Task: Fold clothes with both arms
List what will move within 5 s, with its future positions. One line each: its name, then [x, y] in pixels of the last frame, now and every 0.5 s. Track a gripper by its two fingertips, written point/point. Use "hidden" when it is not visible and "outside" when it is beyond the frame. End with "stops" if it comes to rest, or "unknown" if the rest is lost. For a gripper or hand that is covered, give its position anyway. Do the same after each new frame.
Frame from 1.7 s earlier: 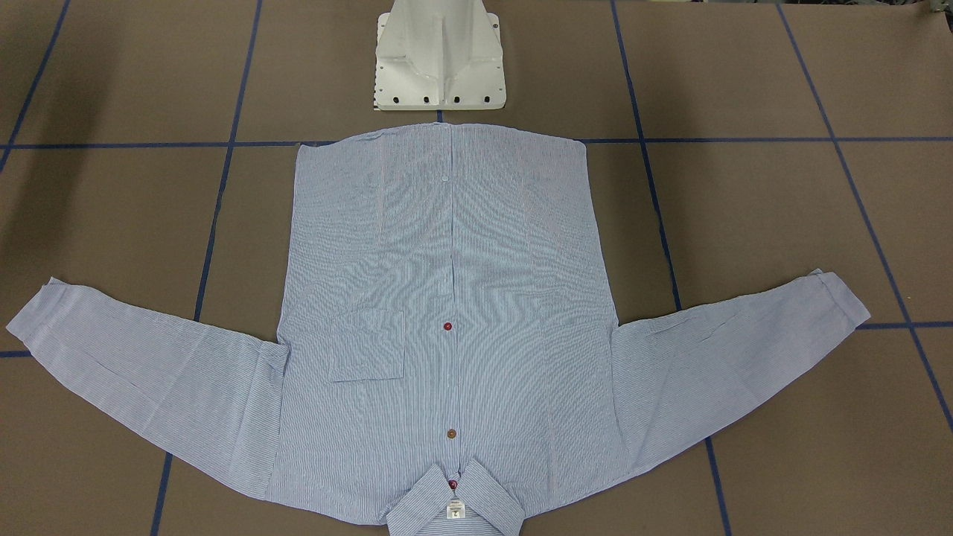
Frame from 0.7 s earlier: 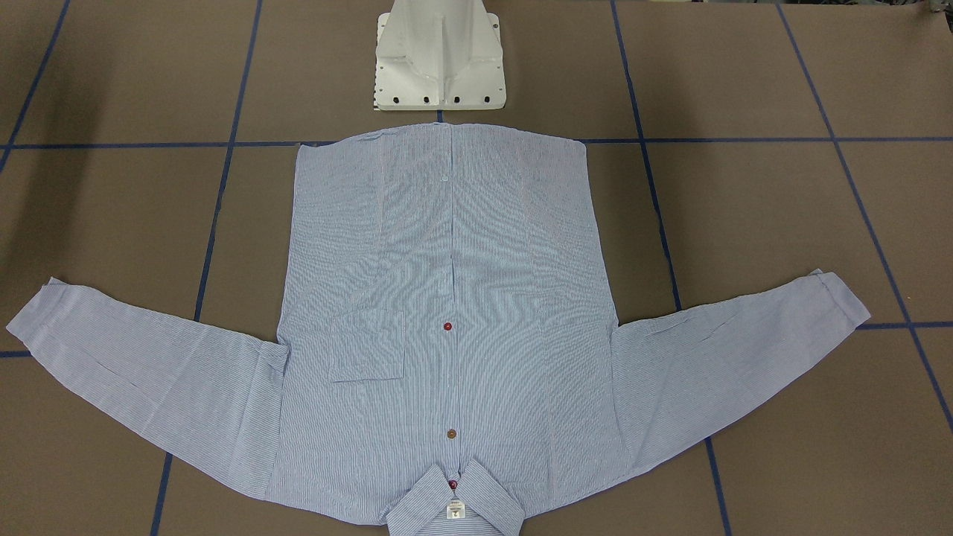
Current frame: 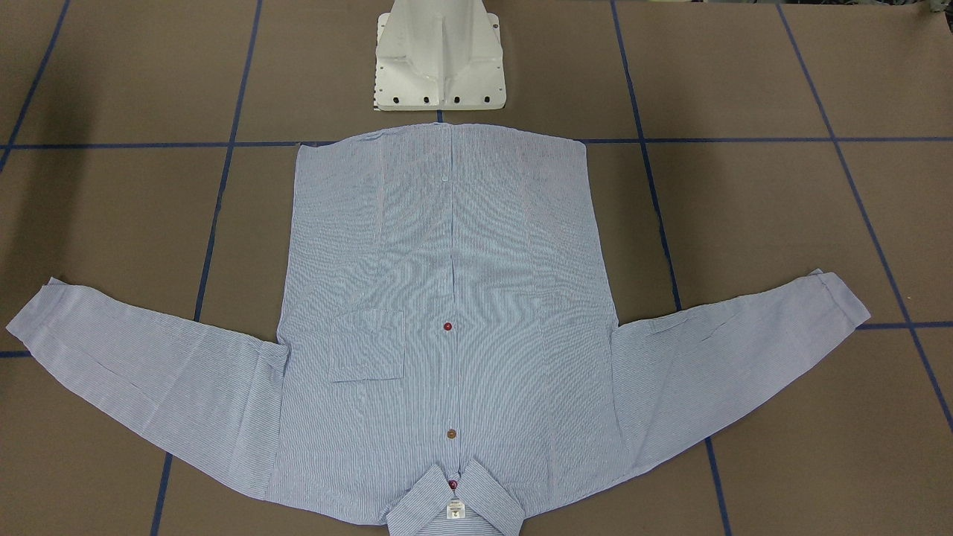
light blue striped shirt: [444, 339] [444, 339] [444, 339] [444, 339] [444, 339] [444, 339] [444, 339] [445, 341] [447, 342] [470, 344] [482, 343]
robot's right gripper: outside outside [40, 272]/outside [53, 286]/[10, 286] [55, 291]/[22, 290] [61, 291]/[34, 291] [53, 291]/[51, 291] [54, 283]/[54, 283] [89, 320]/[89, 320] [313, 339]/[313, 339] [463, 349]/[463, 349]

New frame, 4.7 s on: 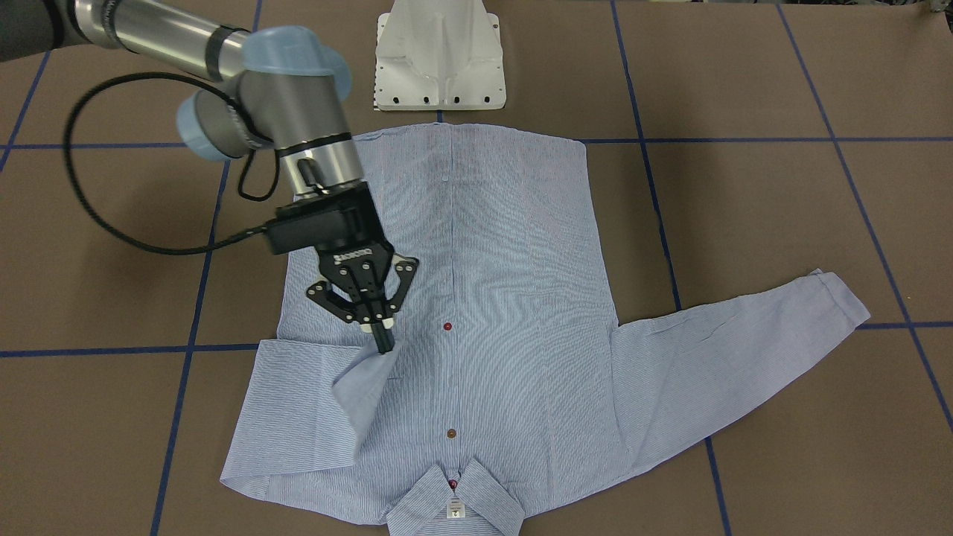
robot's left gripper: outside outside outside outside outside outside/[951, 201] [934, 254]/[876, 236] [874, 268]/[831, 260] [838, 279]/[794, 267] [821, 275]/[780, 255] [833, 278]/[787, 254]
robot's right gripper: [389, 351]/[388, 351] [489, 343]/[488, 343] [526, 324]/[526, 324] [551, 301]/[532, 301] [540, 314]/[476, 307] [360, 316]/[282, 317] [147, 264]/[62, 274] [24, 229]/outside [10, 223]/outside stops

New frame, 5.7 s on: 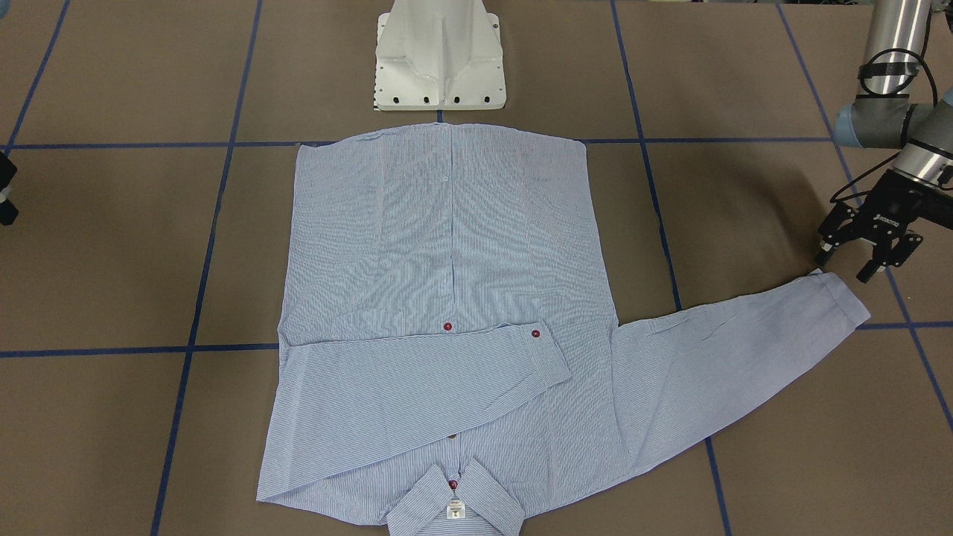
robot's left gripper: [861, 280]/[818, 262] [860, 284]/[826, 273] [860, 289]/[830, 281] [855, 298]/[827, 290] [855, 296]/[827, 289] [856, 294]/[829, 287] [852, 294]/[833, 289] [845, 292]/[840, 290] [837, 285]/[837, 285] [801, 298]/[801, 298] [701, 316]/[701, 316]

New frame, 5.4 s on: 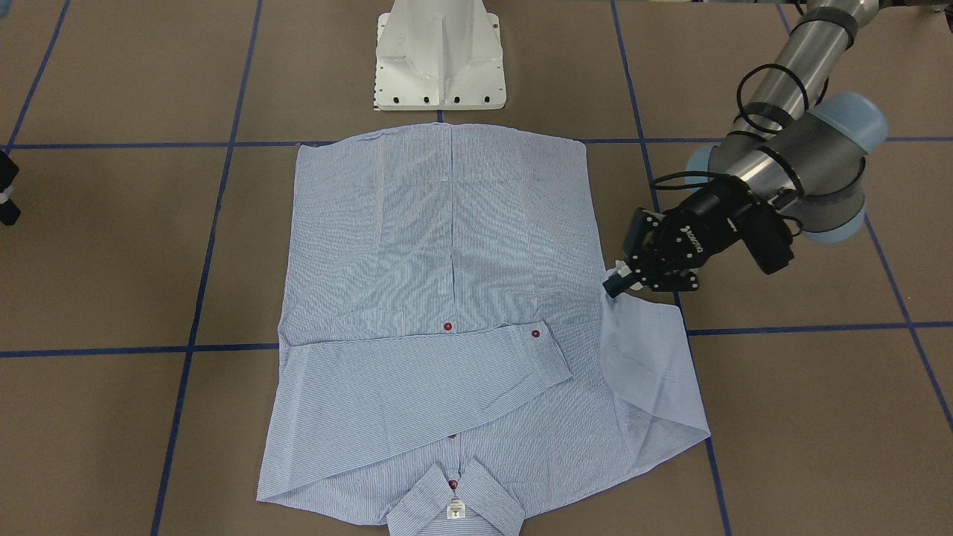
robot's left gripper: [577, 289]/[577, 288] [451, 290]/[451, 289] [414, 296]/[413, 296] [379, 288]/[377, 287] [392, 282]/[352, 261] [456, 236]/[405, 210] [541, 180]/[489, 158] [580, 160]/[533, 151] [604, 152]/[560, 149] [594, 153]/[567, 152] [591, 156]/[572, 155]
robot's right gripper: [12, 221]/outside [12, 221]/outside [12, 221]/outside [12, 220]/outside [23, 219]/outside [155, 199]/[85, 206] [266, 132]/[208, 136] [287, 108]/[233, 109] [294, 104]/[241, 105] stops

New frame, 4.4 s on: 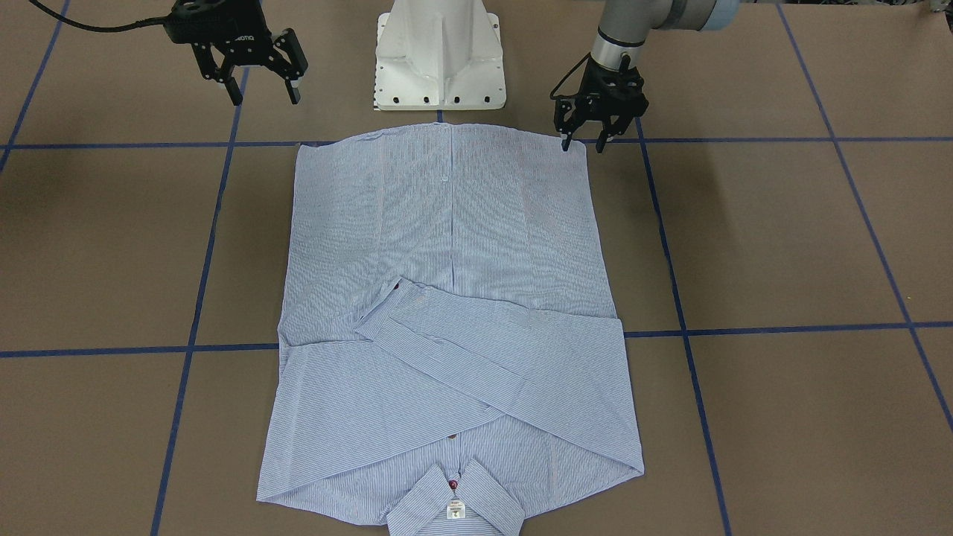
robot's left gripper: [595, 153]/[567, 151] [591, 156]/[572, 155] [592, 157]/[573, 156] [589, 155]/[572, 154] [587, 153]/[572, 152] [577, 151]/[577, 151] [569, 144]/[569, 144] stops
robot's right gripper: [296, 103]/[243, 105] [298, 102]/[245, 104] [298, 102]/[245, 104] [298, 102]/[245, 104] [298, 102]/[245, 104] [297, 103]/[244, 105] [301, 107]/[250, 107] [293, 131]/[247, 132] [290, 138]/[262, 138] [304, 150]/[282, 149] [308, 153]/[289, 153]

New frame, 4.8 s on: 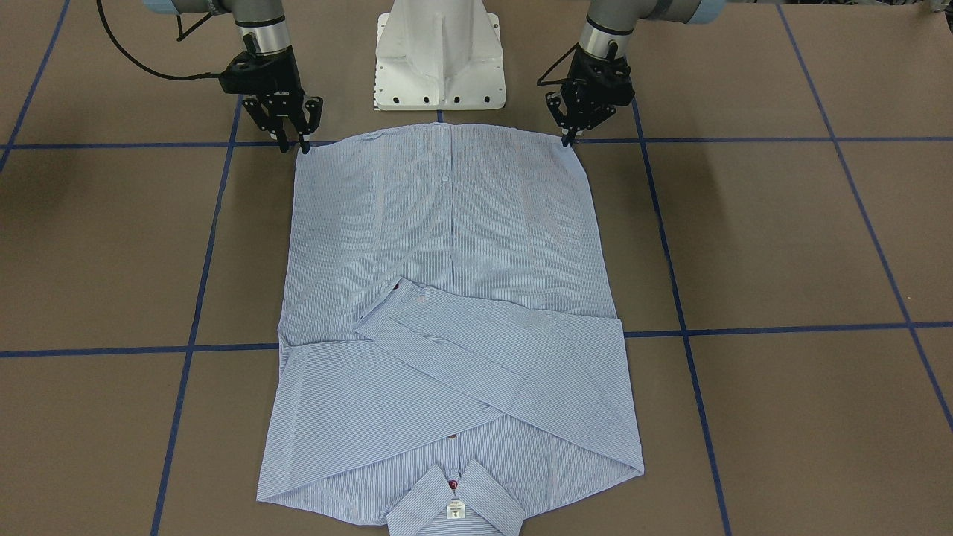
light blue striped shirt: [450, 331] [450, 331] [450, 331] [450, 331] [441, 287] [433, 241] [425, 209] [423, 229] [425, 278] [426, 297] [426, 305]
robot's left gripper: [566, 146]/[566, 146] [565, 145]/[565, 145] [564, 145]/[564, 145] [564, 145]/[563, 145] [558, 132]/[558, 132] [561, 63]/[561, 63] [565, 22]/[565, 22] [553, 101]/[553, 101] [583, 191]/[583, 191] [589, 268]/[589, 268] [584, 322]/[583, 322]
robot's right gripper: [308, 153]/[288, 152] [309, 153]/[293, 152] [316, 153]/[301, 153] [309, 155]/[308, 155] [297, 140]/[296, 140] [283, 43]/[283, 43] [264, 28]/[263, 28] [249, 66]/[249, 66] [257, 171]/[256, 171] [246, 269]/[245, 269] [246, 330]/[246, 330]

